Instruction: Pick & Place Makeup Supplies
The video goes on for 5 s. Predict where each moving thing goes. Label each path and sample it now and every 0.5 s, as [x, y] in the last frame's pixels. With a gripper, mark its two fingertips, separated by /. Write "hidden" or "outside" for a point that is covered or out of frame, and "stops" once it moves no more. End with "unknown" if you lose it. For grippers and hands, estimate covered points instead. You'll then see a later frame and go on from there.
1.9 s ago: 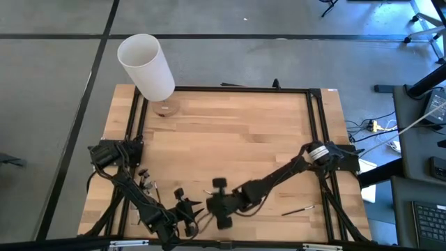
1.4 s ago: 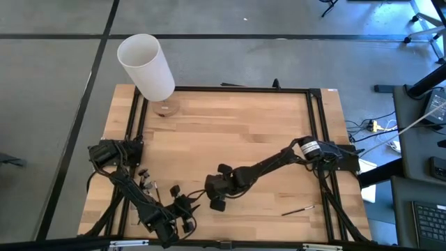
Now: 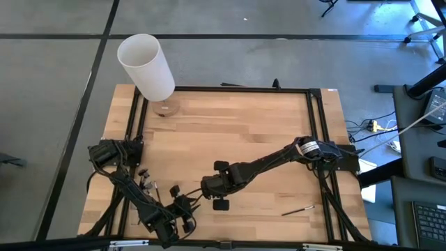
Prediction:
robot's left gripper: [198, 200]/[200, 205] [198, 200]/[200, 205] [198, 200]/[200, 205] [198, 201]/[200, 206] [198, 201]/[200, 206] [198, 201]/[200, 206] [198, 201]/[200, 206] [198, 201]/[200, 206] [197, 201]/[199, 206] [189, 203]/[191, 208] [185, 207]/[187, 212]
robot's right gripper: [215, 190]/[215, 187] [212, 183]/[213, 182] [212, 184]/[212, 182] [215, 192]/[215, 187] [216, 199]/[215, 194] [221, 206]/[218, 202] [219, 202]/[217, 200] [217, 201]/[215, 198] [195, 186]/[193, 183] [196, 182]/[194, 180] [203, 176]/[202, 176]

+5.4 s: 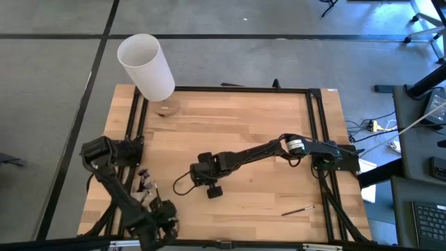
small makeup brush: hidden [205, 182] [209, 178] [213, 177] [213, 178] [212, 178] [212, 178] [212, 178] hidden hidden hidden
robot's left gripper: [177, 216]/[179, 221] [184, 214]/[186, 219] [193, 197]/[195, 202] [199, 176]/[202, 181] [200, 173]/[204, 178] [203, 174]/[210, 184] [206, 174]/[210, 180] [209, 179]/[209, 179] [186, 199]/[186, 200] [150, 201]/[150, 201] [142, 211]/[143, 212]
robot's right gripper: [204, 177]/[204, 177] [204, 188]/[204, 187] [206, 180]/[206, 179] [209, 179]/[208, 177] [209, 180]/[208, 178] [209, 179]/[208, 178] [209, 180]/[208, 178] [209, 180]/[208, 178] [208, 176]/[207, 170] stops

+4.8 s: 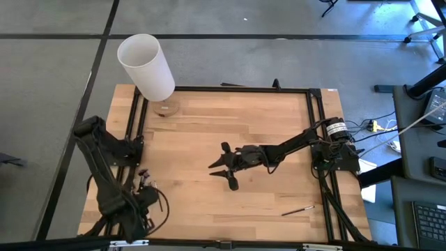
brown-handled makeup brush: [159, 196] [159, 196] [159, 196] [159, 196] [159, 196] hidden hidden hidden hidden [185, 185] [187, 185]
robot's left gripper: [143, 209]/[143, 210] [140, 210]/[143, 215] [155, 195]/[163, 198] [169, 194]/[175, 197] [162, 203]/[165, 207] [158, 205]/[158, 208] [152, 200]/[152, 200] [162, 191]/[162, 191] [173, 177]/[177, 182] [178, 177]/[183, 180] [183, 178]/[187, 180]
robot's right gripper: [209, 174]/[208, 167] [208, 173]/[207, 167] [206, 164]/[206, 158] [208, 148]/[208, 143] [209, 144]/[209, 139] [209, 146]/[209, 141] [209, 146]/[209, 141] [209, 146]/[209, 141] [211, 144]/[212, 138] [232, 126]/[235, 121] [233, 127]/[236, 122]

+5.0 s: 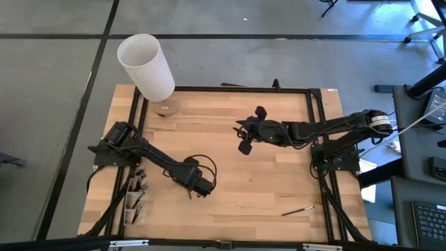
brown-handled makeup brush: [187, 185] [177, 184] hidden hidden hidden hidden hidden hidden hidden hidden hidden
robot's left gripper: [183, 178]/[187, 180] [182, 179]/[186, 181] [180, 183]/[182, 186] [170, 188]/[170, 190] [170, 189]/[170, 189] [176, 189]/[176, 189] [187, 185]/[188, 185] [177, 185]/[178, 185] [171, 197]/[171, 198] stops
robot's right gripper: [233, 127]/[236, 122] [233, 127]/[236, 122] [233, 128]/[236, 122] [233, 128]/[236, 122] [233, 129]/[235, 123] [232, 131]/[235, 125] [218, 163]/[216, 157] [184, 181]/[183, 175] [172, 184]/[172, 178] [185, 184]/[184, 181] [206, 181]/[206, 181]

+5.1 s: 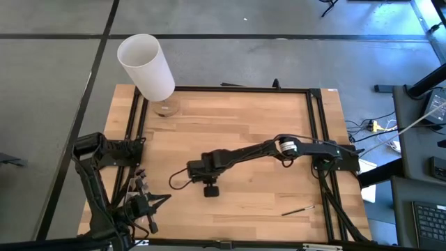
robot's left gripper: [171, 195]/[171, 195] [171, 195]/[171, 195] [171, 195]/[171, 195] [171, 194]/[172, 195] [166, 195]/[166, 195] [170, 201]/[170, 202] [200, 191]/[201, 194] [205, 182]/[201, 184] [209, 185]/[204, 184] [207, 180]/[202, 178] [201, 191]/[199, 190]
robot's right gripper: [210, 181]/[210, 181] [204, 180]/[204, 177] [193, 182]/[193, 177] [197, 181]/[197, 180] [191, 173]/[191, 172] [200, 164]/[200, 163] [231, 161]/[231, 161] [252, 166]/[252, 166] [269, 170]/[270, 170] [265, 176]/[265, 176] [265, 178]/[265, 177]

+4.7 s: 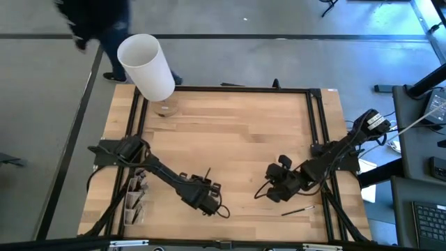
brown-handled makeup brush: [205, 181] [203, 184] [201, 188] hidden hidden [158, 213] [184, 228] [203, 229] hidden hidden hidden
robot's left gripper: [205, 181]/[201, 180] [199, 196]/[198, 196] [206, 195]/[205, 195] [198, 172]/[198, 173] [156, 193]/[157, 194] [146, 201]/[147, 201] [159, 203]/[159, 203] [198, 210]/[200, 213] [208, 213]/[211, 218] [211, 223]/[215, 227] [203, 222]/[204, 225]
robot's right gripper: [265, 178]/[265, 177] [264, 178]/[264, 178] [262, 179]/[263, 179] [261, 179]/[262, 179] [260, 180]/[260, 180] [257, 180]/[257, 180] [255, 179]/[255, 178] [255, 179]/[255, 179] [254, 178]/[254, 177] [257, 184]/[257, 183] [257, 185]/[257, 184]

